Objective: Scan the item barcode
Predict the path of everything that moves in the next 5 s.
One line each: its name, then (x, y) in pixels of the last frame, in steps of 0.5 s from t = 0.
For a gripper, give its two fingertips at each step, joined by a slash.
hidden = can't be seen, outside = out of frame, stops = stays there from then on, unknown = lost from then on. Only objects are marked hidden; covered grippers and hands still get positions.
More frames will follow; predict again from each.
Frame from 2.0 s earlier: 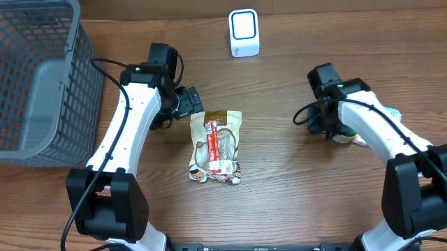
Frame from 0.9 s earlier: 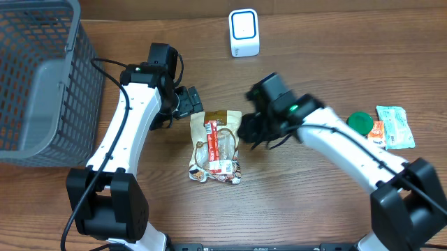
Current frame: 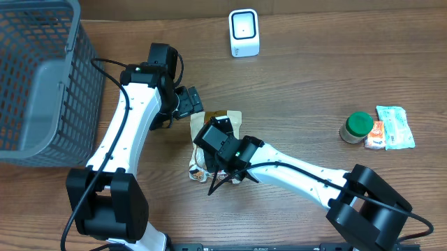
red stick sachet: hidden (213, 146) (213, 147) (213, 148) (213, 149) (222, 146) (235, 142) (246, 140) (256, 137) (256, 141) (255, 136)
robot's left gripper: (165, 122)/(196, 110) (165, 122)/(196, 110) (165, 122)/(196, 110) (165, 122)/(196, 110) (165, 122)/(196, 110) (165, 122)/(196, 110) (165, 122)/(196, 110) (165, 122)/(196, 110) (165, 122)/(197, 110) (179, 123)/(205, 114) (212, 123)/(226, 120)
robot's right gripper: (211, 157)/(221, 155) (211, 161)/(221, 159) (212, 162)/(221, 160) (213, 164)/(220, 163) (216, 165)/(216, 165) (230, 152)/(230, 152) (248, 155)/(248, 155) (269, 157)/(269, 157) (277, 151)/(277, 151) (276, 153)/(276, 153) (269, 142)/(269, 142)

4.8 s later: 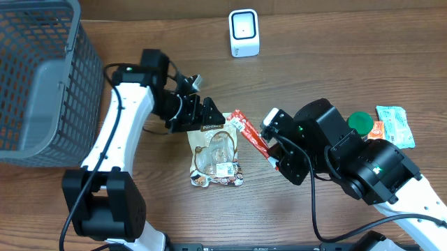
red stick sachet: (256, 139) (255, 130) (253, 126) (250, 125) (247, 127) (244, 126) (245, 124) (244, 121) (242, 119) stops
robot's left gripper: (202, 126)/(222, 121) (228, 116)/(234, 115) (234, 109)/(239, 108) (235, 103)/(239, 103) (250, 105)/(252, 107) (251, 104)/(252, 105) (251, 105)/(251, 105) (245, 101)/(245, 101) (247, 97)/(247, 97) stops
robot's right gripper: (273, 150)/(274, 150) (267, 138)/(267, 138) (265, 142)/(265, 142) (262, 141)/(262, 141) (257, 143)/(257, 143) (254, 142)/(254, 142) (255, 140)/(255, 140) (252, 138)/(270, 128) (263, 135)/(270, 128) (256, 136)/(260, 131) (252, 140)/(254, 136)

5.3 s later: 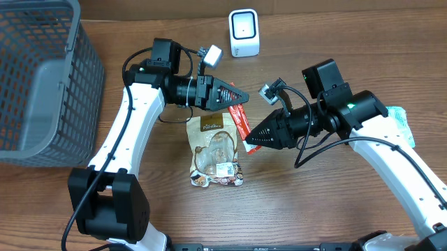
red stick sachet: (241, 119) (240, 119) (241, 119) (244, 130) (248, 145) (251, 151) (256, 131) (256, 79) (255, 36) (257, 22) (250, 24)
robot's left gripper: (247, 97)/(247, 97) (247, 97)/(247, 97) (247, 97)/(247, 97) (240, 88)/(244, 90) (202, 79)/(211, 77) (170, 97)/(196, 91) (155, 101)/(185, 95) stops
robot's right gripper: (250, 140)/(253, 136) (248, 143)/(250, 138) (247, 144)/(248, 141) (251, 149)/(251, 149) (264, 169)/(263, 168) (268, 171)/(268, 171) (270, 150)/(270, 150) (273, 98)/(273, 97) (269, 60)/(270, 60) (274, 38)/(274, 38) (270, 37)/(270, 37)

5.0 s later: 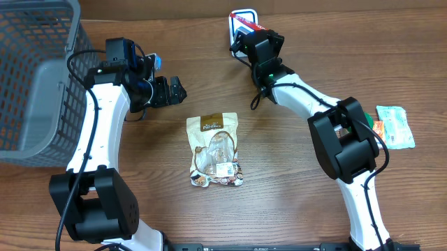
red stick sachet: (250, 24) (251, 32) (252, 20) hidden hidden (312, 123) stops
robot's right gripper: (270, 37)/(270, 37) (271, 46)/(271, 46) (276, 40)/(276, 40) (304, 97)/(304, 97) (312, 135)/(312, 135) (304, 134)/(319, 131) (279, 131)/(308, 128) stops

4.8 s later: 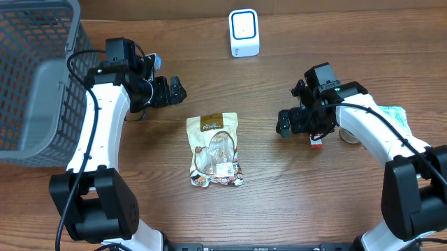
beige snack pouch: (214, 150) (214, 150) (214, 150) (214, 150) (231, 142) (247, 135) (251, 133) (251, 132) (250, 131) stops
robot's right gripper: (278, 131)/(307, 128) (267, 121)/(293, 117) (236, 135)/(253, 132) (208, 147)/(215, 144) (211, 152)/(211, 152) (247, 137)/(247, 137) (267, 128)/(272, 128) (282, 143)/(282, 143) (260, 158)/(260, 158) (238, 165)/(241, 166) (259, 150)/(272, 152)

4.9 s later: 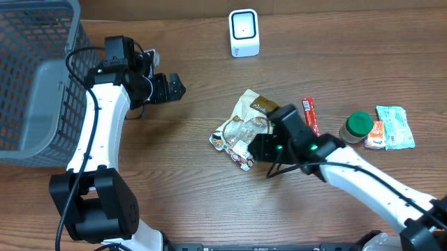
robot's left gripper: (153, 96)/(182, 90) (152, 102)/(182, 95) (185, 112)/(208, 107) (219, 133)/(241, 132) (223, 139)/(246, 136) (217, 134)/(239, 130) (213, 139)/(240, 134) (212, 141)/(239, 137) (206, 130)/(237, 125) (208, 140)/(237, 135) (214, 139)/(233, 136)
robot's right gripper: (249, 150)/(263, 151) (267, 146)/(284, 149) (268, 145)/(289, 149) (268, 144)/(293, 148) stops

